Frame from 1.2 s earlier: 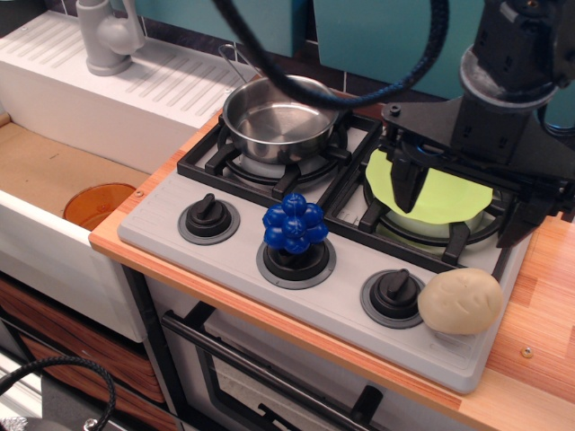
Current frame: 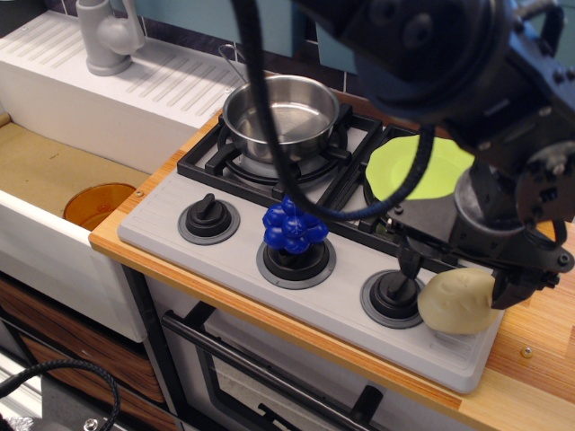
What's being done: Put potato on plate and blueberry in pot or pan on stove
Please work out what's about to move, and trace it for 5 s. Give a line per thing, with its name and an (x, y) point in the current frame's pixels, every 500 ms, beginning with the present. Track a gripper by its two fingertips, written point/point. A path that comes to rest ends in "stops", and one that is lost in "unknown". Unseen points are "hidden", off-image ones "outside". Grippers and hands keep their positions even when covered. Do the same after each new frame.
beige potato: (460, 302) (468, 307) (476, 312) (484, 318) (476, 281) (464, 233) (452, 185) (453, 170) (458, 174) stops
black robot gripper: (409, 277)/(497, 308) (419, 287)/(506, 317) (429, 296)/(515, 326) (439, 305)/(525, 336) (433, 273)/(515, 301) (423, 230)/(501, 256) (414, 187)/(486, 211) (420, 164)/(495, 191) (416, 143)/(496, 174) (383, 109)/(463, 145) (349, 104)/(428, 141)

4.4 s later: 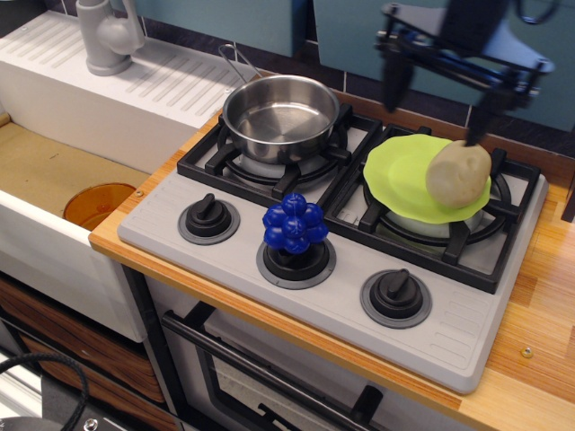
blue toy blueberry cluster: (295, 224) (295, 224) (295, 224) (295, 224) (295, 224) (295, 224) (296, 222) (300, 210) (314, 167) (294, 66) (279, 71)
black robot gripper: (390, 110)/(470, 145) (356, 105)/(435, 142) (321, 100)/(400, 138) (287, 95)/(365, 135) (271, 131)/(347, 169) (259, 176)/(333, 213) (259, 209)/(326, 239) (274, 211)/(331, 231) (284, 165)/(349, 189) (270, 67)/(326, 88) (258, 72)/(306, 89)

